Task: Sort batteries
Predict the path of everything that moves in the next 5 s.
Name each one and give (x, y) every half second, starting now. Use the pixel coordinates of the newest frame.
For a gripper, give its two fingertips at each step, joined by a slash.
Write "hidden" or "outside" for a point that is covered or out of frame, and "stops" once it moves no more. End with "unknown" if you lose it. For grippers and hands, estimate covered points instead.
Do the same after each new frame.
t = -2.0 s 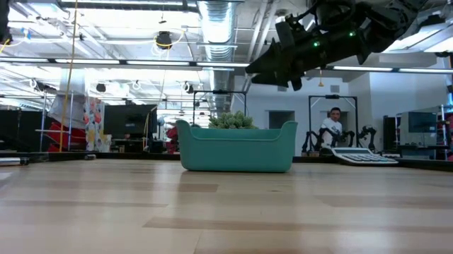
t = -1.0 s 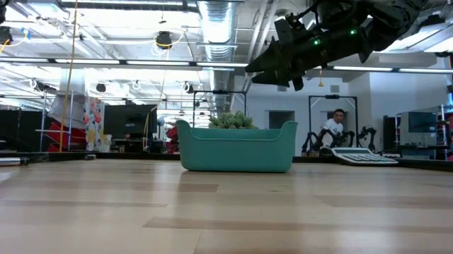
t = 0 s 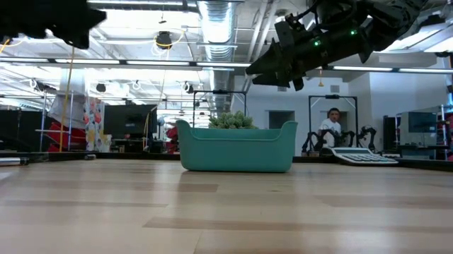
silver and black battery: (13, 162) (13, 162) (13, 162) (13, 162) (13, 162) (13, 162) (13, 162) (13, 162) (14, 162) (28, 158) (63, 141)
robot's left gripper: (100, 9)/outside (122, 43)/(118, 37) (112, 93)/(113, 90) (58, 120)/(63, 122) (36, 131)/(42, 135) (26, 141)/(29, 147) (19, 152)/(20, 158) (6, 159)/(7, 164) (5, 166)/(5, 167) (39, 157)/(39, 158) (68, 141)/(68, 141)
robot's right gripper: (246, 71)/(254, 81) (248, 75)/(255, 82) (255, 94)/(262, 96) (257, 98)/(264, 99) stops

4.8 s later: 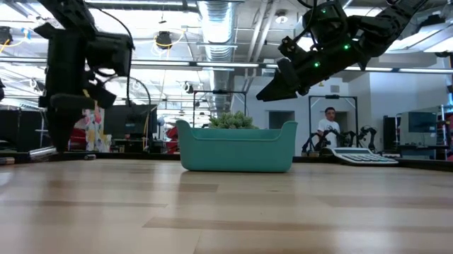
silver and black battery: (46, 152) (84, 126) (88, 96) (44, 64) hidden hidden hidden hidden hidden hidden hidden
robot's left gripper: (53, 149)/(54, 150) (98, 122)/(98, 122) (103, 94)/(100, 92) (45, 38)/(35, 33) outside outside outside outside outside (103, 44)/(101, 38) (105, 19)/(107, 13)
robot's right gripper: (257, 98)/(264, 99) (257, 98)/(264, 99) (257, 98)/(264, 99) (257, 98)/(264, 99) (257, 96)/(264, 99) (256, 95)/(264, 98) (254, 90)/(262, 95) (252, 86)/(260, 91) (236, 68)/(244, 72) (174, 69)/(182, 72) (107, 87)/(119, 88)

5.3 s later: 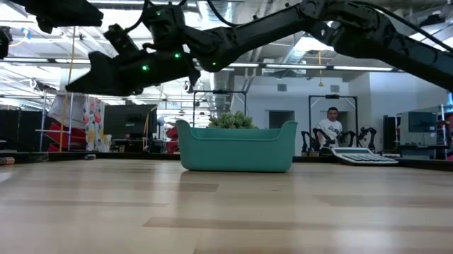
robot's left gripper: (104, 21)/(105, 16) (104, 22)/(104, 16) (102, 20)/(101, 14) (109, 50)/(110, 47) (111, 85)/(117, 85) (102, 114)/(109, 116) (84, 133)/(92, 136) (88, 134)/(98, 137) (93, 137)/(100, 141) (100, 142)/(108, 145) (109, 130)/(116, 135)
robot's right gripper: (77, 86)/(91, 89) (75, 84)/(90, 88) (117, 63)/(126, 68) (215, 59)/(220, 64) (273, 71)/(279, 76) stops

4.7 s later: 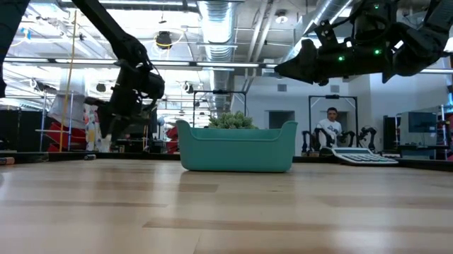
robot's left gripper: (102, 137)/(110, 140) (123, 125)/(131, 129) (93, 126)/(104, 129) (84, 145)/(95, 147) (84, 148)/(96, 149) (81, 158)/(93, 160) (76, 160)/(90, 162) (75, 157)/(93, 159) (76, 157)/(94, 160) stops

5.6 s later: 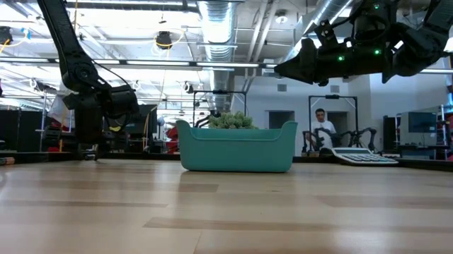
black and copper battery: (90, 157) (90, 157) (89, 157) (89, 157) (89, 157) (93, 158) (100, 158) (105, 152) (120, 139) (138, 125) (155, 110)
robot's left gripper: (77, 160)/(90, 161) (78, 161)/(87, 162) (79, 162)/(84, 162) (80, 162)/(84, 162) (85, 160)/(89, 160) (89, 160)/(93, 161) (97, 160)/(101, 161) (103, 154)/(107, 155) (110, 150)/(113, 151) (118, 143)/(121, 144) (145, 115)/(148, 115)

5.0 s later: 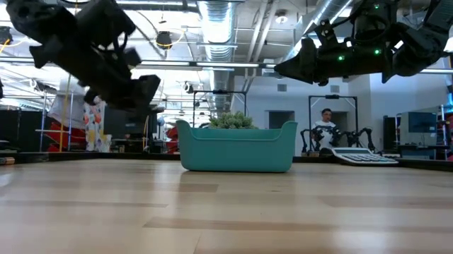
black and copper battery: (155, 110) (185, 106) (214, 102) hidden hidden hidden hidden hidden hidden hidden hidden
robot's left gripper: (145, 115)/(148, 115) (180, 95)/(182, 94) (200, 105)/(200, 104) (209, 121)/(212, 119) (178, 96)/(180, 94) (116, 112)/(117, 114) (45, 116)/(37, 121) (29, 127)/(1, 130) (20, 142)/outside (5, 146)/outside (0, 147)/outside

